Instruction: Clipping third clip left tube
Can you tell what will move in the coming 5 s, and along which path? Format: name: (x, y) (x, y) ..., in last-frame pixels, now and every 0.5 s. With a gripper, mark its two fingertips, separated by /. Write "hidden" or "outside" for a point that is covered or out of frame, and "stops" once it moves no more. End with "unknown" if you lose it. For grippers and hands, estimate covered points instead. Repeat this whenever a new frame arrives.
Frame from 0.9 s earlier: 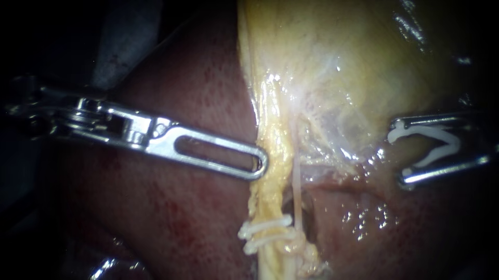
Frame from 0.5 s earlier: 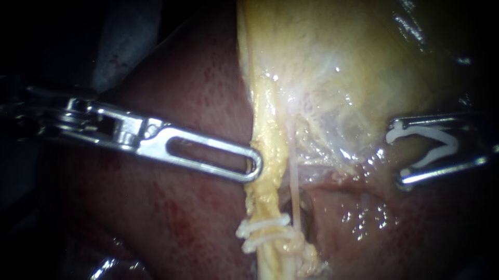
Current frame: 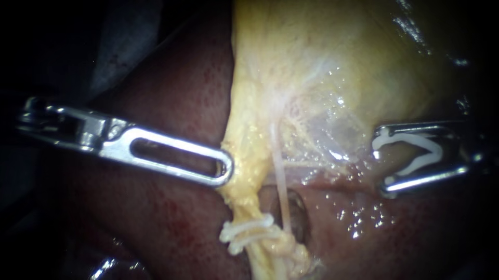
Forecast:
white surgical clip: (408, 156) (355, 184) (305, 207) (269, 212) (256, 211) (246, 215) (243, 216) (243, 211) (242, 209) stops
left gripper: (232, 170)/(227, 169) (232, 170)/(226, 169) (233, 171)/(228, 169) (236, 173)/(230, 171) (237, 174)/(231, 173) (238, 174)/(233, 173) stops
right gripper: (376, 131)/(382, 191) (324, 158)/(324, 216) (275, 183)/(271, 237) (249, 194)/(235, 242) (237, 194)/(224, 239) (221, 197)/(217, 243) (216, 198)/(213, 244) (217, 196)/(213, 237) (215, 199)/(211, 227) (214, 202)/(210, 219) (214, 202)/(211, 216)

